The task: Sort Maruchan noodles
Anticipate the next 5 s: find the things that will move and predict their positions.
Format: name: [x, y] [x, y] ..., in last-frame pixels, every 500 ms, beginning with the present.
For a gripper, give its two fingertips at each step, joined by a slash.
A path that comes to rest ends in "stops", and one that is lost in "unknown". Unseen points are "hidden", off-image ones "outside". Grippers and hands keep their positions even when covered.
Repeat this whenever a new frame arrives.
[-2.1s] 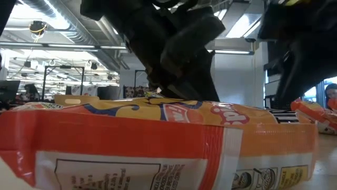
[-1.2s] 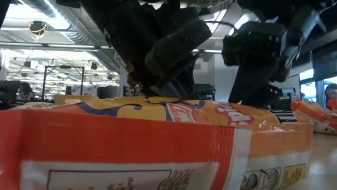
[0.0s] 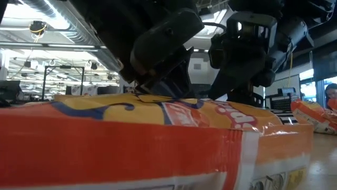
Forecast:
yellow-green Maruchan shrimp ramen packet: hidden hidden hidden hidden hidden [202, 96] [198, 89] [195, 92] [190, 88] [180, 73] [172, 60]
robot's left gripper: [182, 116]/[195, 122] [191, 104]/[204, 107] [168, 108]/[180, 108] [170, 119]/[183, 122] [177, 116]/[189, 118] [181, 112]/[193, 115] [185, 104]/[196, 109] [185, 102]/[196, 107] [168, 73]/[174, 73] [135, 64]/[128, 57] [139, 56]/[137, 48]
robot's right gripper: [212, 93]/[216, 121] [209, 96]/[215, 120] [213, 102]/[219, 124] [209, 99]/[215, 124] [192, 83]/[197, 112] [194, 71]/[195, 103] [196, 85]/[196, 106] [197, 94]/[196, 104] [195, 92]/[195, 101] [185, 62]/[185, 70] [175, 48]/[176, 50]

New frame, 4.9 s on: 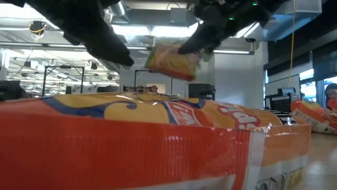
yellow-green Maruchan shrimp ramen packet: [174, 61] [165, 58] [165, 85] [164, 95] stops
robot's left gripper: [134, 63]/[130, 54] [151, 56]/[150, 52] [148, 51]/[146, 47] [145, 27]/[144, 19] [145, 26]/[143, 17] [148, 34]/[146, 25] [164, 62]/[165, 53] [176, 87]/[179, 78] [178, 85]/[182, 75] [178, 85]/[186, 78] [179, 99]/[187, 93]
robot's right gripper: [178, 52]/[179, 55] [169, 54]/[169, 55] [170, 84]/[169, 84] [169, 98]/[168, 96] [169, 91]/[169, 84] [215, 56]/[214, 57] [251, 57]/[240, 69] [260, 99]/[253, 103] [233, 117]/[232, 117] [231, 91]/[230, 91] [277, 128]/[275, 127]

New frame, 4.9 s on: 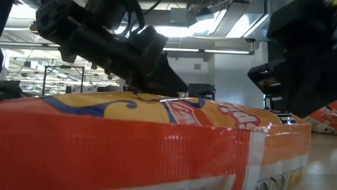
robot's left gripper: [179, 96]/[187, 91] [164, 119]/[171, 111] [179, 61]/[185, 48] [175, 103]/[183, 98] [166, 102]/[173, 88] [178, 82]/[186, 76] [164, 121]/[171, 114] [171, 88]/[178, 74] [132, 120]/[145, 105] [150, 129]/[168, 112] [158, 133]/[176, 116]
robot's right gripper: [287, 121]/[285, 121] [236, 113]/[235, 112] [245, 87]/[245, 87] [240, 104]/[227, 102] [236, 96]/[232, 85] [242, 100]/[231, 97] [226, 113]/[223, 105] [260, 96]/[248, 97] [255, 104]/[242, 102] [257, 125]/[238, 115] [242, 139]/[227, 124]

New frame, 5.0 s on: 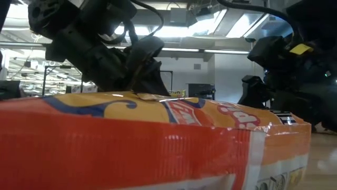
red Saucy Noods packet: hidden [187, 109] [188, 107] [190, 103] [191, 90] [192, 72] [192, 75] [195, 86] [195, 88] [191, 88] [189, 87]
robot's left gripper: [158, 133]/[176, 116] [176, 112]/[192, 91] [179, 106]/[190, 94] [180, 103]/[189, 95] [183, 93]/[187, 89] [178, 61]/[183, 58] [184, 46]/[190, 40] [183, 66]/[187, 61] [182, 71]/[187, 66] [177, 40]/[182, 26] [186, 69]/[191, 52]
robot's right gripper: [242, 139]/[227, 124] [235, 134]/[223, 117] [227, 127]/[218, 109] [231, 124]/[221, 107] [284, 117]/[263, 108] [245, 86]/[231, 93] [226, 62]/[215, 74] [214, 76]/[203, 84] [206, 86]/[201, 89] [205, 91]/[202, 91] [206, 89]/[202, 90]

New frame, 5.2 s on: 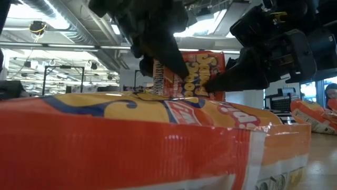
red Saucy Noods packet: [190, 87] [190, 87] [186, 79] [177, 58] [182, 21] [179, 9] [181, 10] [184, 31] [184, 63] [182, 67] [182, 67]
robot's left gripper: [180, 88]/[186, 75] [180, 91]/[183, 84] [181, 90]/[183, 86] [166, 52]/[167, 48] [171, 25]/[173, 18] [172, 2]/outside [177, 6]/outside [170, 20]/[172, 10] [162, 24]/[161, 10] [184, 47]/[189, 35] [181, 66]/[184, 60]
robot's right gripper: [206, 89]/[202, 90] [206, 89]/[202, 90] [210, 85]/[201, 88] [251, 79]/[233, 84] [234, 55]/[221, 63] [189, 10]/[187, 20] [189, 8]/[185, 15] [190, 36]/[187, 41] [194, 76]/[192, 78] [190, 75]/[188, 77] [190, 76]/[188, 77]

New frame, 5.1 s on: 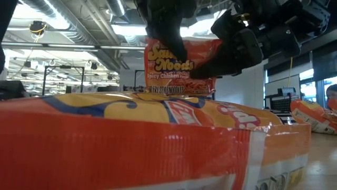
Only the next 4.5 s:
red Saucy Noods packet: [182, 67] [177, 68] [137, 51] [112, 53] [99, 69] [95, 86] [98, 91] [100, 96] [100, 97] hidden
robot's left gripper: [181, 66]/[184, 61] [179, 66]/[180, 63] [140, 49]/[140, 49] [113, 51]/[114, 52] [99, 68]/[100, 69] [103, 88]/[103, 88] [108, 93]/[108, 94] [108, 101]/[108, 102] [105, 96]/[106, 98] [123, 73]/[124, 74]
robot's right gripper: [190, 76]/[188, 78] [195, 77]/[191, 80] [208, 62]/[201, 67] [208, 77]/[200, 79] [199, 82]/[194, 84] [210, 76]/[198, 81] [214, 82]/[201, 86] [213, 81]/[201, 85] [216, 79]/[202, 84] [210, 82]/[201, 90]

